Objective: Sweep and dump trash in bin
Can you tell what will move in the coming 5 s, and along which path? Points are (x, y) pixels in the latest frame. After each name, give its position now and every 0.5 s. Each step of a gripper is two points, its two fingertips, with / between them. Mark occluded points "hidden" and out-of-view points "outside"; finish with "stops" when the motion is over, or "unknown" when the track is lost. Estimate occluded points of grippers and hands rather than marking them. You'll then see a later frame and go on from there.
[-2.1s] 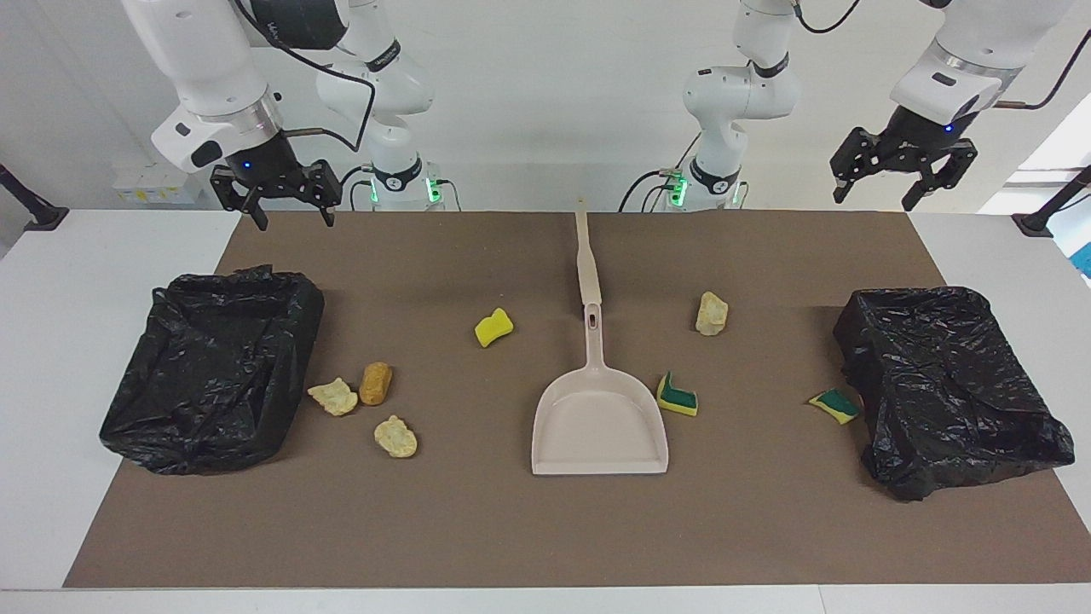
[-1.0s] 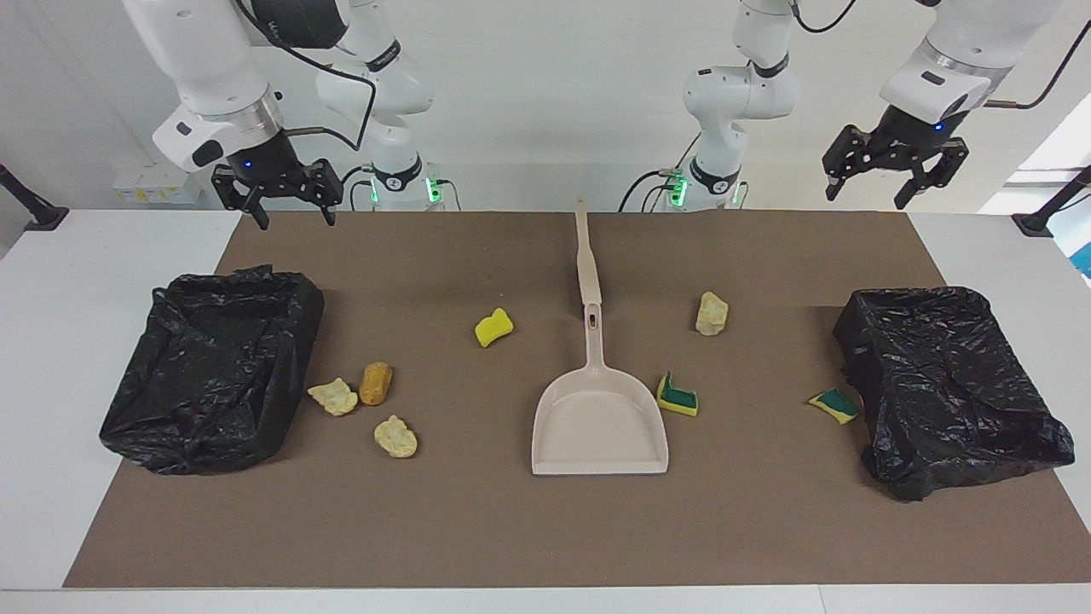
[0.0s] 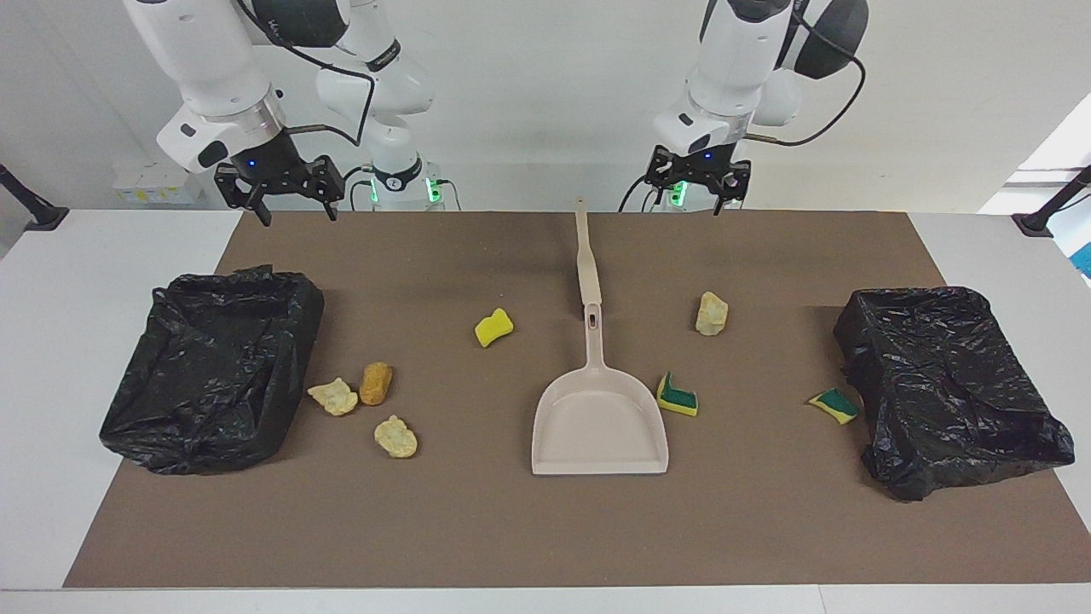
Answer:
beige hand brush: (586, 264) (586, 264) (586, 264) (586, 264) (584, 265) (615, 270) (681, 278) (744, 294) (802, 329) (804, 352) (782, 367)
green and yellow sponge: (834, 406) (834, 406) (834, 406) (834, 406) (834, 406) (834, 406) (834, 406) (834, 406) (834, 406) (820, 406) (800, 406)
robot's left gripper: (661, 202)/(714, 211) (604, 201)/(652, 208) (570, 211)/(613, 217) (561, 225)/(601, 229) (574, 232)/(595, 234) (588, 232)/(599, 233) (661, 237)/(673, 236) (746, 266)/(758, 262) (791, 303)/(804, 298) (807, 321)/(820, 317) (755, 319)/(769, 318)
robot's right gripper: (271, 222)/(331, 217) (279, 218)/(340, 212) (322, 229)/(381, 228) (394, 268)/(448, 272) (463, 298)/(514, 305) (493, 317)/(541, 325) (528, 323)/(576, 327) (557, 323)/(604, 325) (562, 331)/(609, 330) (574, 334)/(596, 334) (577, 331)/(593, 331)

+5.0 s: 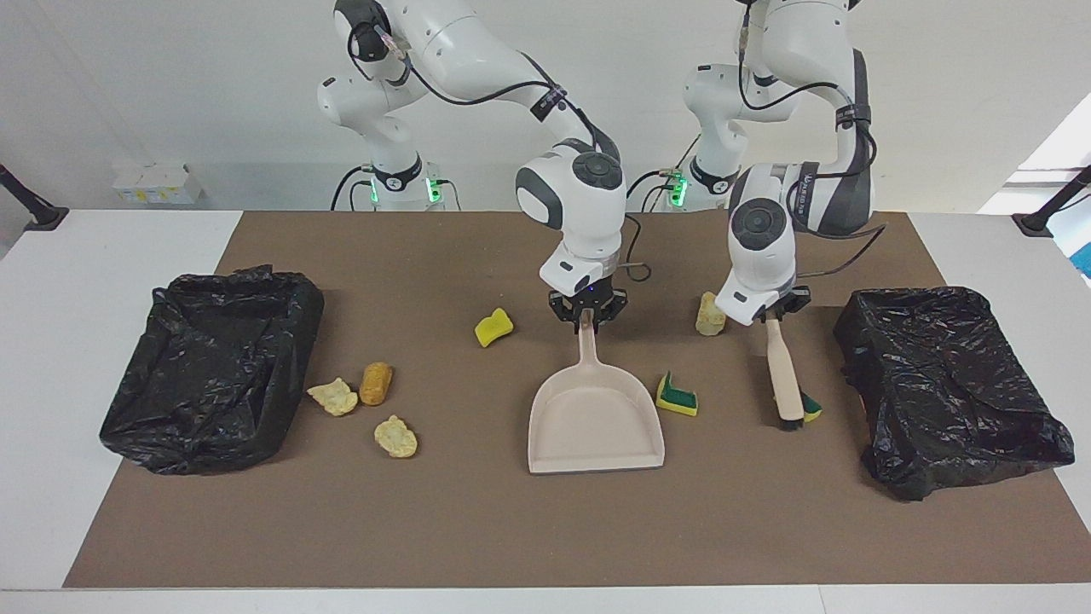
beige dustpan: (593, 408) (588, 401) (560, 369) (557, 345) (553, 333) (562, 345) (567, 347) stops
beige hand brush: (782, 367) (735, 355) (740, 312) (743, 295) (705, 299) (653, 311) (659, 321) (680, 341) (769, 387) (748, 394) (665, 357)
green and yellow sponge: (677, 397) (677, 397) (677, 397) (677, 397) (677, 397) (677, 397) (677, 397) (677, 397) (677, 397) (674, 396) (642, 329)
green and yellow sponge: (801, 406) (727, 397) (723, 401) (723, 401) (723, 401) (723, 401) (723, 401) (723, 401) (723, 401) (712, 396) (628, 374)
croissant piece: (711, 312) (711, 312) (711, 312) (709, 314) (688, 323) (639, 338) (619, 339) (597, 338) stops
robot's left gripper: (756, 319)/(769, 318) (717, 292)/(731, 291) (718, 260)/(731, 256) (713, 255)/(723, 248) (669, 277)/(678, 272) (621, 272)/(632, 270) (593, 264)/(604, 263) (691, 309)/(705, 310) (786, 351)/(801, 353) (758, 349)/(771, 353) (680, 309)/(691, 316)
robot's right gripper: (577, 332)/(593, 331) (534, 316)/(550, 311) (499, 295)/(513, 286) (485, 287)/(494, 275) (476, 315)/(480, 301) (490, 331)/(493, 318) (497, 335)/(499, 322) stops

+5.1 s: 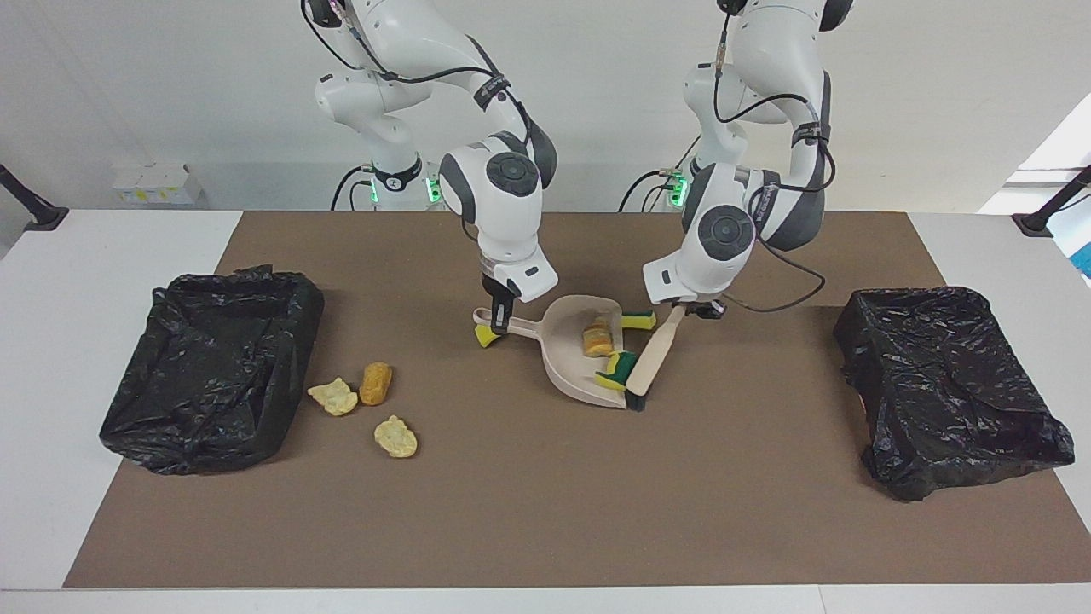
beige dustpan: (575, 346) (575, 346) (575, 346) (573, 344) (569, 338) (569, 338) (568, 338) (566, 338) (538, 339) (458, 334) (375, 330)
beige hand brush: (653, 351) (639, 326) (670, 295) (673, 283) (648, 276) (608, 294) (596, 281) (614, 252) (600, 228) (591, 224) (588, 225)
green and yellow sponge: (638, 319) (633, 304) (634, 304) (634, 304) (624, 306) (586, 317) (578, 314) (580, 314) (557, 314) (484, 307) (408, 301)
green and yellow sponge: (615, 370) (594, 362) (600, 362) (599, 359) (594, 351) (587, 345) (580, 350) (578, 350) (552, 352) (471, 349) (386, 346)
croissant piece: (597, 336) (592, 328) (592, 329) (589, 327) (578, 323) (557, 324) (552, 326) (551, 326) (526, 326) (450, 319) (370, 313)
robot's left gripper: (672, 304)/(683, 310) (647, 283)/(659, 288) (661, 243)/(673, 243) (636, 238)/(646, 232) (607, 256)/(616, 251) (567, 259)/(578, 257) (589, 229)/(600, 227) (592, 200)/(603, 198) (577, 191)/(588, 189) stops
robot's right gripper: (501, 334)/(503, 320) (501, 333)/(503, 320) (501, 333)/(503, 320) (498, 336)/(498, 322) (495, 336)/(495, 323) (495, 336)/(495, 323) (491, 337)/(491, 324) (484, 338)/(484, 325) (439, 330)/(441, 315) (356, 326)/(361, 310) (255, 317)/(262, 301)

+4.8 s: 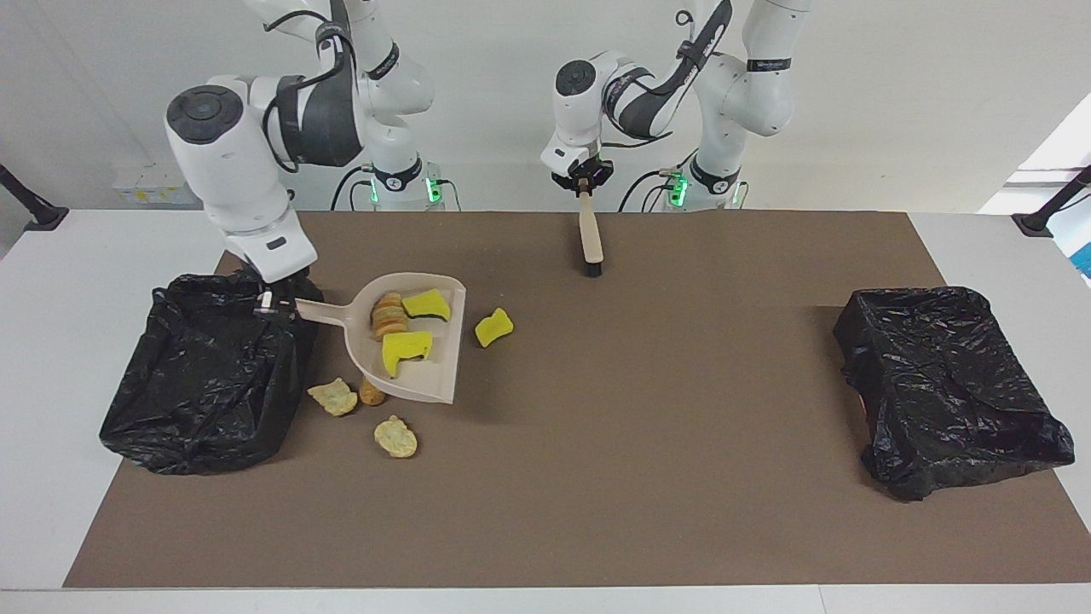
beige dustpan: (394, 333) (352, 326) (237, 329) (185, 315) (157, 299) (141, 312) (140, 321) (196, 333) (226, 340) (301, 361) (347, 374)
green and yellow sponge: (426, 304) (386, 299) (278, 305) (253, 306) (254, 295) (254, 292) (252, 292) hidden hidden (252, 292) (252, 292)
green and yellow sponge: (406, 348) (362, 343) (240, 346) (206, 337) (213, 345) (211, 356) (212, 361) (252, 358) hidden hidden (252, 358)
croissant piece: (389, 316) (347, 309) (235, 310) (208, 302) (264, 309) (267, 310) (264, 310) hidden hidden (264, 310) (264, 310)
robot's left gripper: (576, 195)/(586, 194) (571, 208)/(597, 205) (618, 225)/(664, 226) (699, 223)/(757, 228) (787, 202)/(851, 209) (815, 209)/(880, 215) stops
robot's right gripper: (300, 322)/(306, 306) (202, 309)/(210, 293) (110, 298)/(123, 282) (46, 278)/(59, 262) (38, 252)/(50, 235) (23, 257)/(36, 240) (14, 269)/(28, 252) (78, 279)/(95, 264) (174, 273)/(193, 262) (273, 280)/(293, 272) (378, 291)/(397, 287)

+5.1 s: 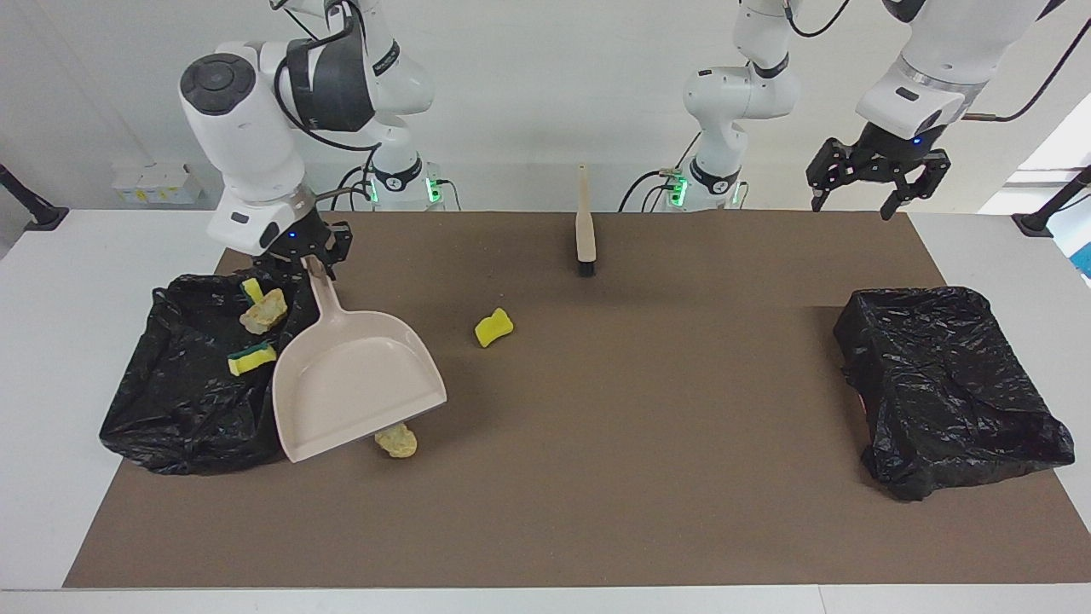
beige dustpan: (353, 375) (508, 402) (529, 405) (575, 413) stops
beige hand brush: (585, 227) (585, 227) (585, 227) hidden hidden (585, 227) (585, 227) (585, 227) (585, 227) (578, 230) (552, 245)
robot's right gripper: (394, 294)/(413, 291) (489, 312)/(507, 311) (554, 328)/(571, 328) (559, 335)/(585, 334) (546, 289)/(593, 289) (559, 233)/(603, 236) (569, 203)/(609, 205) (563, 194)/(595, 196) (573, 192)/(590, 193) (571, 190)/(581, 190) (556, 206)/(568, 207)

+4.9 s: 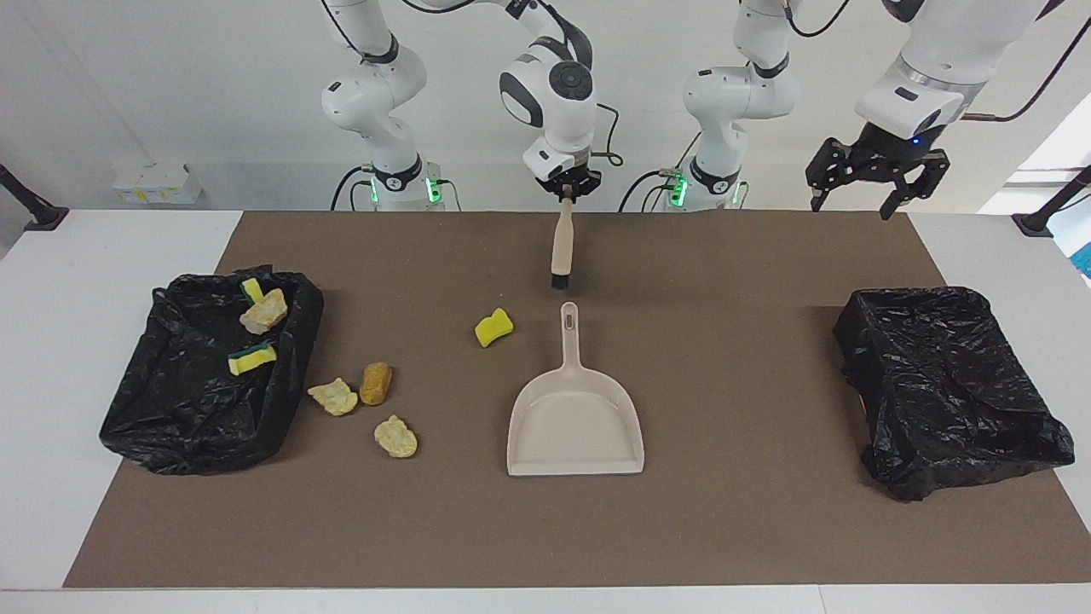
beige dustpan: (575, 413) (575, 413) (575, 413) (575, 413) (575, 413) (575, 413) (572, 415) (572, 412) (578, 396) (586, 372) (591, 349)
beige hand brush: (563, 237) (527, 263) (498, 282) (396, 321) (324, 347) (321, 361) (367, 362) (408, 358) (402, 364) (366, 381) (366, 391)
pale bread piece: (332, 397) (332, 397) (332, 397) (332, 397) (334, 397) (339, 400) (380, 399) (421, 396) (438, 392) (449, 388) (455, 385)
golden brown bread roll: (375, 382) (375, 382) (375, 382) (375, 382) (375, 382) (375, 382) (403, 378) (435, 373) (453, 367) (465, 361) (472, 358)
robot's left gripper: (818, 208)/(883, 214) (775, 213)/(837, 223) (651, 259)/(706, 269) (572, 313)/(621, 322) (552, 332)/(599, 340) (547, 335)/(590, 342) (568, 346)/(584, 348) (605, 328)/(620, 334) (633, 328)/(643, 339) (653, 326)/(659, 340) (656, 312)/(660, 326)
robot's right gripper: (563, 199)/(574, 200) (529, 230)/(540, 232) (456, 257)/(468, 259) (382, 282)/(395, 284) (309, 298)/(323, 301) (320, 311)/(333, 313) (372, 315)/(385, 315) (424, 309)/(437, 309) (407, 303)/(420, 304) (335, 333)/(350, 333) (368, 345)/(382, 344)

